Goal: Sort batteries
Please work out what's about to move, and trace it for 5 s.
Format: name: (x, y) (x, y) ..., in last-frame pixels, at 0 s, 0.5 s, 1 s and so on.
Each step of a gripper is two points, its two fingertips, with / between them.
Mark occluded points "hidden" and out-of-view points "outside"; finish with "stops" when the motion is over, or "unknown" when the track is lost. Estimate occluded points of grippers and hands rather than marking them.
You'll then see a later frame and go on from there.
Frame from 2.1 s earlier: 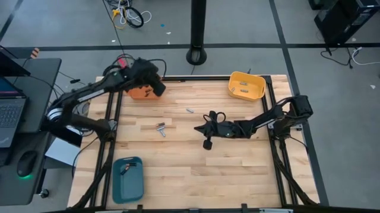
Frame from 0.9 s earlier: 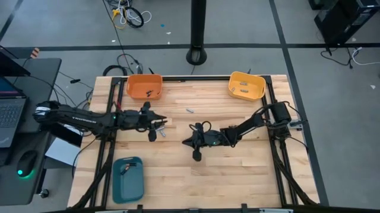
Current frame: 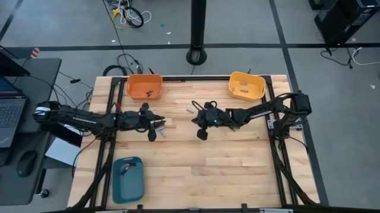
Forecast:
grey battery: (190, 111) (190, 111) (190, 111) (190, 111) (190, 111) (194, 109) (198, 104) hidden hidden hidden (240, 92)
robot's right gripper: (192, 122)/(192, 121) (193, 116)/(194, 113) (191, 113)/(193, 110) (189, 113)/(192, 109) (191, 114)/(191, 113) (193, 112)/(194, 111) (211, 95)/(212, 94) (236, 87)/(237, 87) (239, 90)/(241, 89) (239, 88)/(244, 86) (232, 108)/(235, 103)

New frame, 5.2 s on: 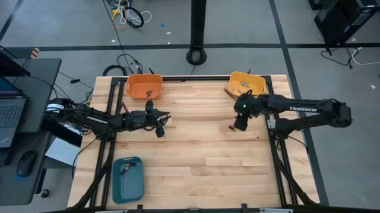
black and copper battery: hidden hidden hidden hidden hidden (213, 120) (198, 121) (197, 122) stops
robot's left gripper: (170, 113)/(171, 116) (170, 113)/(171, 116) (170, 113)/(171, 116) (170, 113)/(171, 116) (170, 113)/(171, 116) (177, 118)/(177, 122) (189, 119)/(189, 125) (193, 118)/(194, 127) (197, 120)/(197, 129) (200, 123)/(199, 127) (200, 124)/(199, 126)
robot's right gripper: (235, 118)/(238, 113) (237, 131)/(238, 125) (239, 131)/(241, 124) (239, 130)/(239, 127) (238, 128)/(238, 126) (216, 124)/(217, 122) (199, 122)/(199, 120) (196, 125)/(196, 123) stops

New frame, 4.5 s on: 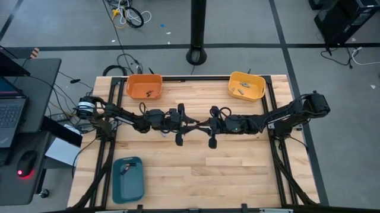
black and copper battery: (197, 124) (196, 124) (187, 122) (175, 120) hidden hidden hidden hidden hidden hidden hidden
robot's left gripper: (200, 123)/(199, 127) (200, 124)/(199, 126) (191, 121)/(190, 124) (166, 122)/(166, 124) (149, 152)/(148, 154) (139, 174)/(139, 177) (136, 174)/(136, 176) (139, 170)/(140, 174) (142, 172)/(142, 176) (148, 185)/(148, 188) (150, 157)/(152, 159)
robot's right gripper: (196, 126)/(196, 124) (196, 126)/(196, 123) (199, 120)/(200, 115) (203, 120)/(204, 120) (200, 123)/(200, 123) (203, 129)/(203, 129) (209, 134)/(209, 134) stops

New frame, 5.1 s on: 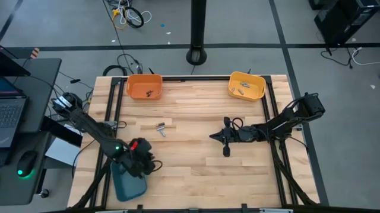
robot's left gripper: (153, 155)/(155, 158) (161, 151)/(162, 155) (166, 140)/(166, 140) (169, 138)/(169, 138) (170, 138)/(170, 138) (170, 138)/(170, 138) (170, 136)/(170, 136) (165, 133)/(165, 133) (163, 129)/(163, 129) (161, 123)/(161, 124) (159, 121)/(160, 127)
robot's right gripper: (209, 136)/(209, 136) (209, 136)/(209, 136) (209, 137)/(209, 136) (209, 136)/(209, 136) (209, 136)/(209, 136) (209, 136)/(209, 135) (209, 137)/(209, 135) (209, 136)/(209, 135) (207, 126)/(207, 126) (202, 121)/(202, 120) (202, 123)/(203, 122)

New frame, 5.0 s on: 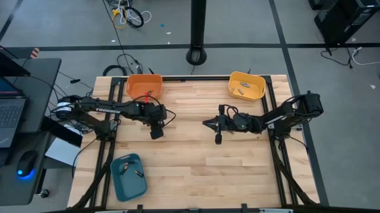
black and copper battery: (139, 174) (139, 174) (139, 174) (139, 174) (139, 174) (139, 174) hidden hidden hidden hidden (147, 165)
teal bin: (129, 177) (129, 177) (129, 177) (129, 177) (129, 177) (129, 177) (129, 177) (129, 177) (130, 176) (136, 168) (136, 168)
robot's left gripper: (159, 121)/(160, 127) (157, 122)/(159, 128) (158, 123)/(159, 129) (158, 123)/(160, 128) (159, 125)/(159, 126) (164, 120)/(164, 121) (159, 141)/(159, 142) (134, 173)/(135, 175) (134, 158)/(135, 159) (142, 159)/(142, 160) (135, 164)/(135, 166)

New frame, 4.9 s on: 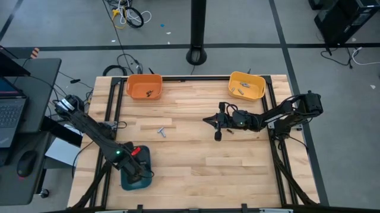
robot's left gripper: (136, 164)/(137, 166) (135, 165)/(136, 170) (138, 167)/(139, 169) (156, 145)/(156, 145) (172, 136)/(172, 136) (177, 128)/(177, 128) (172, 128)/(172, 128) (174, 123)/(174, 123) (177, 122)/(177, 122) stops
robot's right gripper: (203, 120)/(203, 119) (203, 120)/(203, 119) (203, 120)/(203, 119) (203, 120)/(203, 119) (201, 121)/(201, 121) (196, 128)/(196, 124) (188, 135)/(189, 129) (218, 132)/(220, 126) (229, 132)/(231, 126) (228, 133)/(230, 128) (227, 132)/(228, 129)

